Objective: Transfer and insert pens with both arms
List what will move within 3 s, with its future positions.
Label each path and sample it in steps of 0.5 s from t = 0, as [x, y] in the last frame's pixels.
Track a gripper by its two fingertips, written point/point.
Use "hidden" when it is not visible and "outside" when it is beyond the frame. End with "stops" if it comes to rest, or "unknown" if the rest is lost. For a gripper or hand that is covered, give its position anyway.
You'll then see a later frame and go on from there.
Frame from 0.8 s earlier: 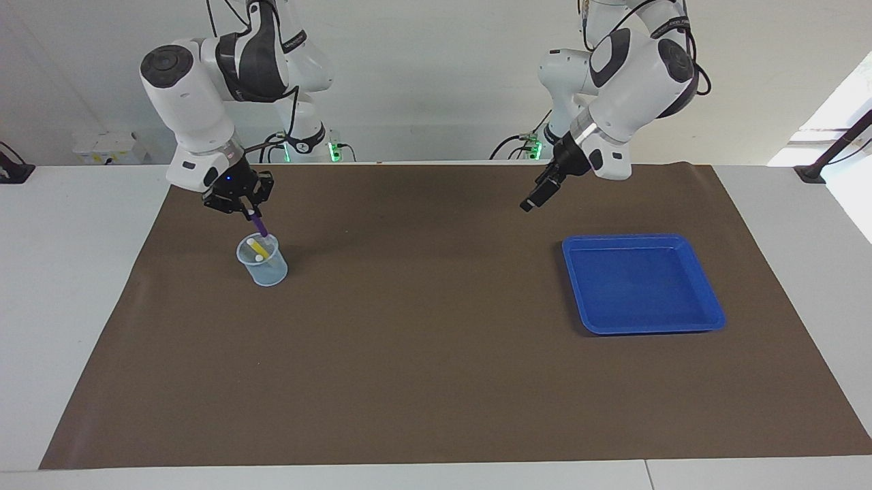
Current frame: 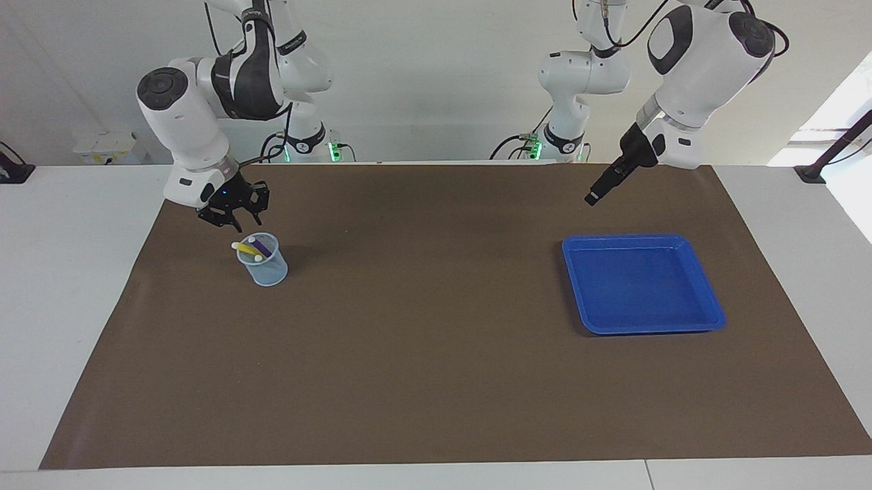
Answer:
robot's left gripper: [605, 193]/[633, 178] [640, 170]/[683, 168] [638, 184]/[682, 185] [643, 177]/[687, 178] stops
robot's right gripper: [228, 230]/[258, 219] [186, 185]/[235, 174] [183, 164]/[234, 157] [180, 164]/[231, 159] [181, 172]/[231, 169] stops

